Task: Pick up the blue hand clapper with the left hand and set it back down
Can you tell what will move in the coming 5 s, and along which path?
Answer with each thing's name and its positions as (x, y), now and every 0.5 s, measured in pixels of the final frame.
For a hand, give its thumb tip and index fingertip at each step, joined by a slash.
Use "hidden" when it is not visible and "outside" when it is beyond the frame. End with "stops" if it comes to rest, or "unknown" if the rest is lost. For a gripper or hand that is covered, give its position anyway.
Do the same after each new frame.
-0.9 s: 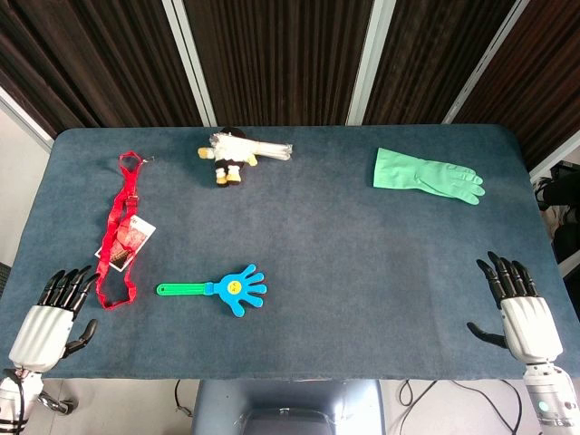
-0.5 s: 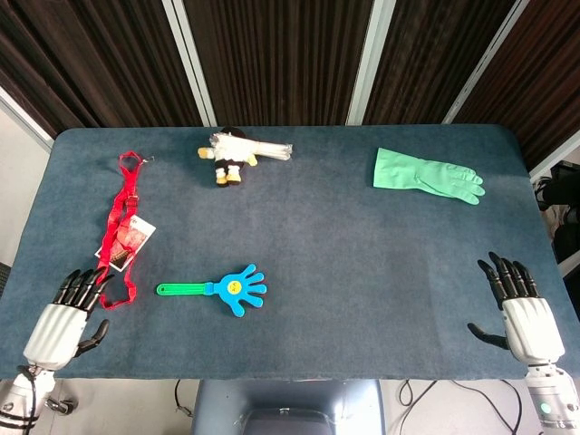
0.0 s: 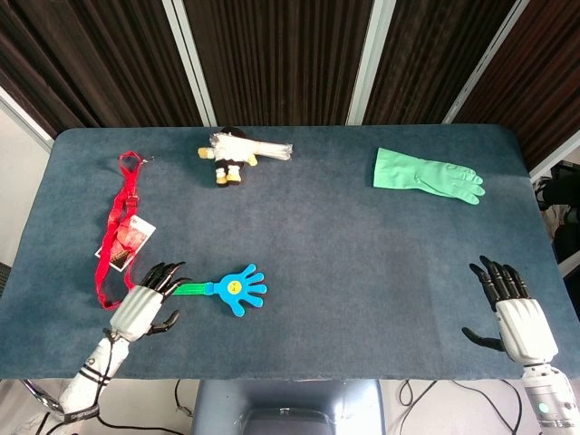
blue hand clapper: (216, 290) (216, 290) (216, 290) (216, 291) (216, 289) (216, 284) (214, 277) (214, 273) (207, 261) (213, 275) (218, 284)
left robot hand: (178, 311)/(192, 279) (194, 303)/(205, 277) (205, 302)/(214, 279) (207, 300)/(215, 283) (208, 298)/(214, 281) (208, 294)/(214, 277) (206, 287)/(211, 271) (205, 285)/(210, 267) (198, 278)/(203, 258) (203, 289)/(209, 271) (208, 294)/(216, 275)

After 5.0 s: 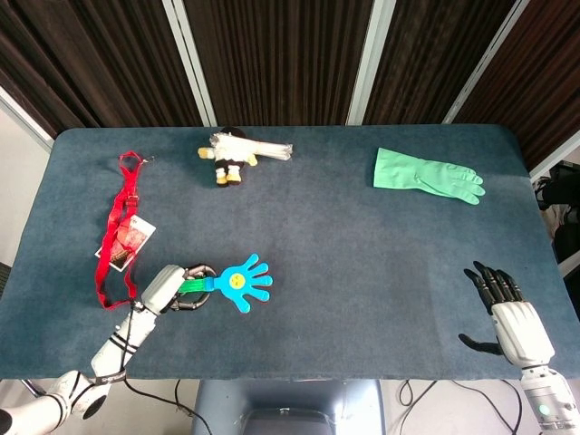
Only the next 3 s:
blue hand clapper: (218, 284) (166, 225) (209, 271) (207, 275) (208, 279) stops
left robot hand: (208, 294)/(216, 275) (168, 256)/(173, 244) (200, 282)/(208, 263) (198, 284)/(204, 265) (193, 284)/(205, 248) (165, 289)/(175, 245) (99, 312)/(96, 266)
right robot hand: (459, 335)/(464, 269) (458, 335)/(462, 270) (460, 334)/(467, 269) (460, 335)/(466, 269) (460, 335)/(466, 269) (462, 335)/(469, 269) (469, 330)/(478, 266)

